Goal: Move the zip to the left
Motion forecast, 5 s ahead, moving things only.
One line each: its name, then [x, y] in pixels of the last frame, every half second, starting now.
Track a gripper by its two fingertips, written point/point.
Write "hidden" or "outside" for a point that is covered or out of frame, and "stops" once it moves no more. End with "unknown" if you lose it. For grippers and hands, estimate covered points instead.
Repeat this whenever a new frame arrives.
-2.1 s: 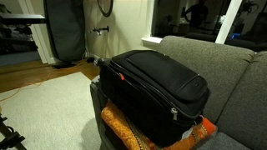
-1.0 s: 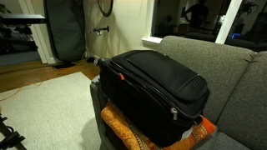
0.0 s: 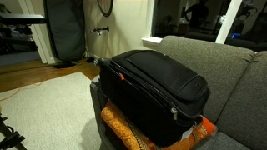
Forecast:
black robot gripper: outside outside [73, 8]/[106, 10] [76, 21]/[109, 22] [87, 36]/[118, 40] [101, 50]/[131, 60] [105, 65]/[134, 77] [105, 74]/[131, 86] [106, 81]/[131, 94] [117, 90]/[142, 104] [133, 98]/[159, 114]

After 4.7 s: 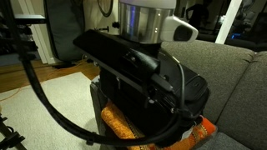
black robot gripper: [125, 95]/[150, 110] [140, 102]/[167, 118] [144, 104]/[170, 119] [147, 107]/[173, 123] [149, 109]/[175, 125] [144, 110]/[169, 126] [148, 108]/[172, 123] [151, 105]/[177, 121] [165, 103]/[191, 117] stops

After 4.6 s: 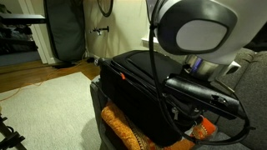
black robot gripper: [168, 102]/[193, 117] [166, 103]/[191, 117] [164, 103]/[189, 118] [161, 104]/[187, 119] [157, 108]/[183, 123] [155, 109]/[181, 124] [155, 108]/[183, 122] [156, 107]/[184, 121] stops

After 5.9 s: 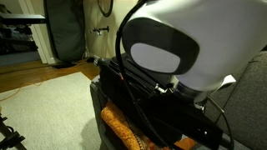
silver zipper pull: hidden hidden hidden hidden hidden hidden hidden hidden [168, 108] [162, 101] [156, 94]
black robot gripper: [162, 105]/[189, 118] [166, 108]/[185, 117] [171, 110]/[181, 115] [175, 112]/[178, 114] [175, 112]/[178, 114] [174, 112]/[177, 114] [173, 111]/[176, 113] [170, 110]/[173, 112] [167, 107]/[170, 108] [161, 100]/[164, 101] [154, 93]/[158, 94]

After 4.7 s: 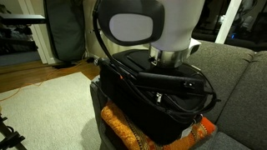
silver zipper pull: [159, 97] [153, 91] [145, 85] [138, 79] [134, 77] [130, 75] [126, 73] stops
black robot gripper: [157, 96]/[161, 97] [151, 90]/[155, 90] [143, 83]/[147, 84] [137, 78]/[140, 78] [132, 76]/[136, 76] [127, 73]/[131, 74] [118, 69]/[121, 69] [112, 66]/[115, 67] [111, 67]/[116, 67] [110, 67]/[116, 67] [107, 66]/[122, 67]

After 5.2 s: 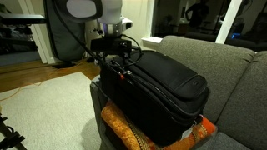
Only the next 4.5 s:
black robot gripper: [105, 66]/[125, 67] [108, 66]/[131, 67] [112, 70]/[135, 68] [116, 72]/[137, 70] [116, 73]/[136, 70] [116, 73]/[136, 72] [116, 74]/[134, 74] [119, 73]/[132, 75] [124, 74]/[129, 74] [126, 74]/[129, 74]

